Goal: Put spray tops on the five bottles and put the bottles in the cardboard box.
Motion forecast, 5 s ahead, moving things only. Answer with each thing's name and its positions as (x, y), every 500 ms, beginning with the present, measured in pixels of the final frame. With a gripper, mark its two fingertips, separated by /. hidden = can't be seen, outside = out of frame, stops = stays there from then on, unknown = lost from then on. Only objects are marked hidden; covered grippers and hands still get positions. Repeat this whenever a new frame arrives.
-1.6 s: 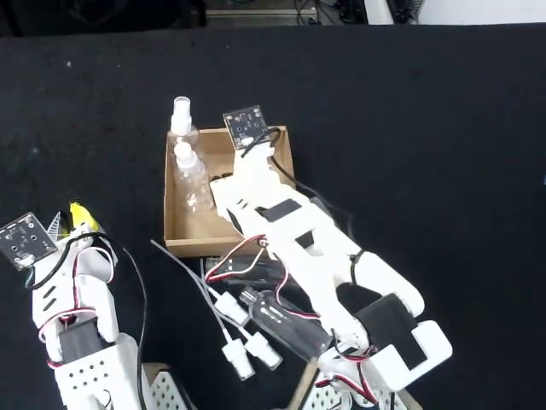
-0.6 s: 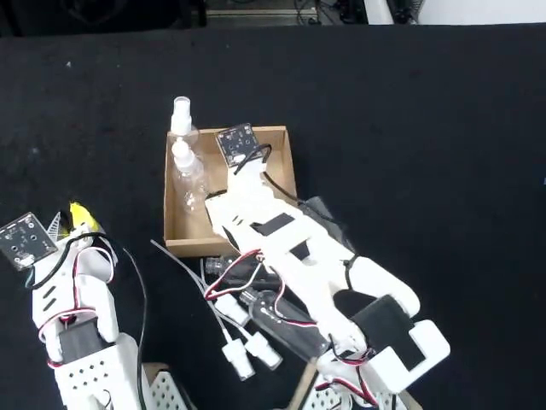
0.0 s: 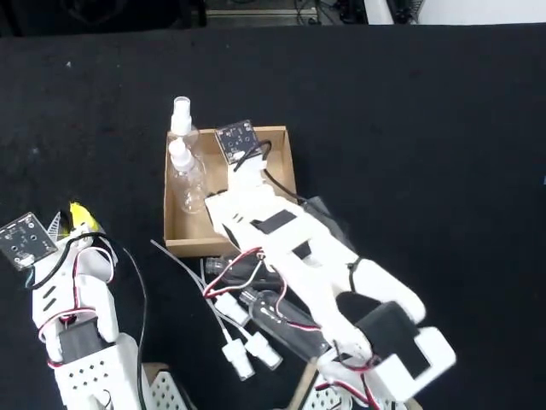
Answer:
clear plastic bottle: (330, 237) (330, 237) (330, 237) (330, 237) (330, 237) (330, 237) (330, 237) (330, 237) (344, 231) (369, 220) (248, 260)
left gripper: (72, 203)/(61, 211) (72, 203)/(61, 211) (72, 203)/(61, 211) (72, 203)/(61, 211) (76, 204)/(64, 211) (84, 205)/(72, 211) (84, 205)/(72, 211) (84, 205)/(72, 211) (84, 205)/(72, 211) (80, 210)/(68, 217) (20, 227)/(17, 235)
right gripper: (210, 198)/(238, 184) (202, 204)/(228, 190) (195, 208)/(221, 194) (201, 204)/(227, 190) (248, 202)/(273, 186) (314, 227)/(342, 208) (319, 243)/(350, 222) (318, 246)/(347, 227) (330, 238)/(359, 221) (355, 225)/(387, 209) (241, 273)/(260, 246)

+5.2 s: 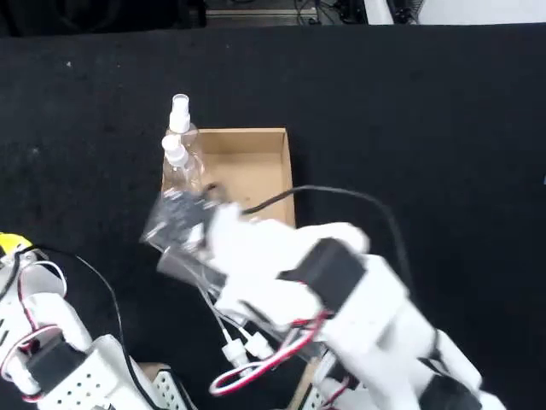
clear plastic bottle: (207, 273) (148, 295) (113, 303) hidden (107, 302) (109, 295) (113, 301) (116, 307) (107, 296) (99, 285) (90, 274)
left gripper: (0, 233)/(0, 242) outside outside outside outside (81, 261)/(59, 259) (95, 286)/(75, 275) (109, 311)/(90, 291) (88, 286)/(67, 274) (67, 261)/(44, 258) (46, 237)/(20, 241)
right gripper: (203, 289)/(218, 258) (146, 311)/(158, 280) (121, 319)/(132, 289) (125, 321)/(137, 281) (174, 313)/(191, 267) (269, 285)/(292, 252) (309, 280)/(330, 254) (350, 275)/(367, 257) stops

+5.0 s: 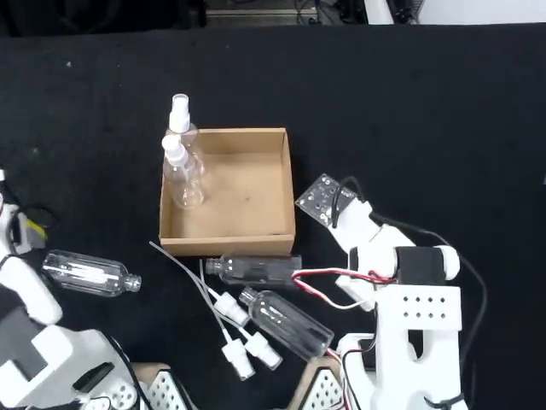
clear plastic bottle: (90, 274) (90, 274) (94, 280) (99, 288) (99, 288) (99, 288) (100, 288) (85, 287) (40, 295) (14, 310) (24, 315)
left gripper: (46, 237)/(20, 241) (55, 238)/(28, 245) (59, 251)/(32, 256) (50, 272)/(21, 266) (70, 287)/(40, 261) (105, 306)/(81, 263) (105, 309)/(87, 268) (86, 306)/(69, 275) (47, 311)/(25, 289) (29, 319)/(3, 304) (43, 321)/(11, 304)
right gripper: (349, 278)/(366, 260) (349, 278)/(366, 260) (349, 278)/(366, 260) (349, 278)/(366, 260) (349, 278)/(366, 260) (349, 278)/(366, 260) (349, 278)/(366, 261) (349, 278)/(366, 261) (339, 282)/(356, 264) (322, 289)/(338, 270) (316, 294)/(331, 276)

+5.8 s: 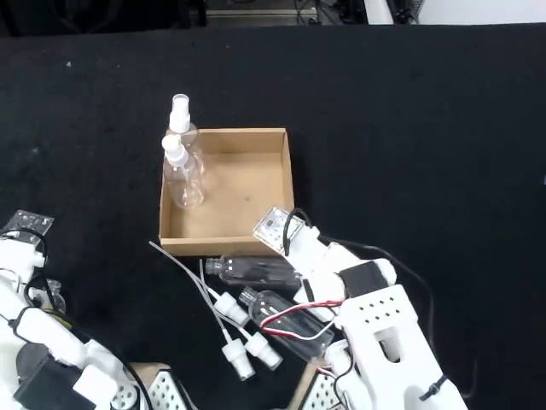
clear plastic bottle: (40, 323) (42, 319) (44, 315) (46, 314) (48, 314) (50, 315) (38, 319) (30, 317) (31, 312) (32, 309) (32, 307)
left gripper: (67, 325)/(24, 306) (68, 301)/(27, 294) (71, 284)/(30, 284) (73, 290)/(33, 285) (76, 296)/(36, 285) (79, 303)/(40, 287) (63, 300)/(25, 291) (51, 288)/(14, 291) (50, 276)/(14, 287) (51, 268)/(14, 284) (53, 266)/(15, 281)
right gripper: (307, 302)/(321, 284) (307, 302)/(321, 284) (307, 302)/(321, 284) (307, 302)/(321, 284) (307, 302)/(321, 284) (307, 302)/(321, 284) (307, 301)/(321, 283) (292, 309)/(305, 290) (266, 324)/(278, 302) (242, 336)/(253, 312) (226, 344)/(239, 321)

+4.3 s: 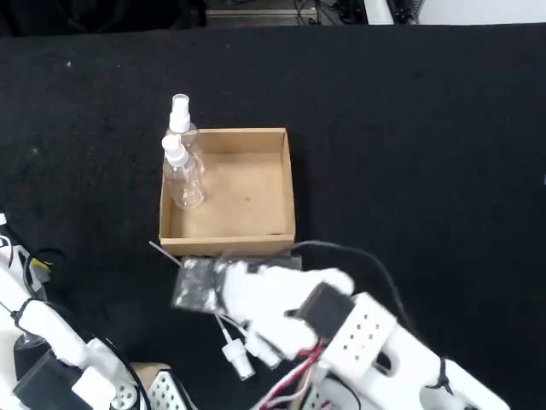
clear plastic bottle: (32, 309) (32, 307) (32, 307) (32, 307) (32, 307) (32, 307) (32, 307) (32, 307) (43, 268) (55, 223) (56, 221)
white spray top: (227, 337) (227, 337) (227, 337) (226, 337) (218, 343) (212, 322) (205, 290) (222, 225) (353, 181) (435, 202) (439, 224)
white spray top: (244, 331) hidden hidden (244, 331) (244, 353) (260, 358) (265, 355) stops
left gripper: (49, 269)/(14, 285) (53, 266)/(15, 281) (53, 266)/(15, 281) (52, 266)/(15, 282) (52, 266)/(15, 282) (52, 266)/(15, 282) (52, 266)/(15, 282) (52, 266)/(15, 282) (55, 230)/(20, 246) (63, 190)/(29, 211) (65, 190)/(30, 213)
right gripper: (251, 333)/(262, 310) (229, 340)/(239, 316) (223, 351)/(238, 329) (225, 360)/(243, 341) (231, 365)/(242, 348) (232, 347)/(241, 332) (224, 319)/(235, 303) (236, 267)/(254, 251) (345, 218)/(366, 215) (419, 224)/(436, 230) (426, 230)/(442, 231)

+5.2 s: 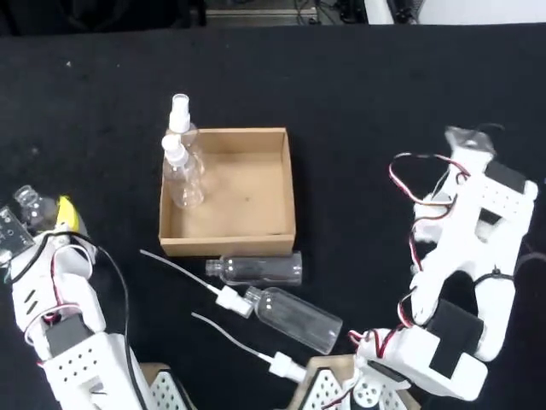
clear plastic bottle: (55, 228) (55, 231) (55, 231) (55, 231) (55, 231) (55, 231) (55, 231) (72, 224) (76, 226) (60, 221) (37, 212)
white spray top: (439, 226) (440, 270) (440, 270) hidden hidden hidden (429, 272) (428, 252) (398, 214) (304, 166) (223, 135)
left gripper: (64, 196)/(29, 220) (65, 201)/(29, 224) (65, 201)/(29, 224) (65, 201)/(29, 224) (65, 201)/(29, 224) (65, 201)/(29, 224) (64, 202)/(28, 225) (81, 196)/(44, 219) (84, 200)/(47, 221) (68, 192)/(30, 216) (43, 180)/(4, 209)
right gripper: (427, 225)/(443, 221) (432, 277)/(436, 261) (432, 273)/(438, 258) (431, 265)/(444, 253) (434, 253)/(451, 248) (428, 256)/(441, 243) (416, 271)/(428, 258) (408, 232)/(424, 220) (377, 192)/(397, 180) (280, 152)/(312, 136) (197, 127)/(238, 107)

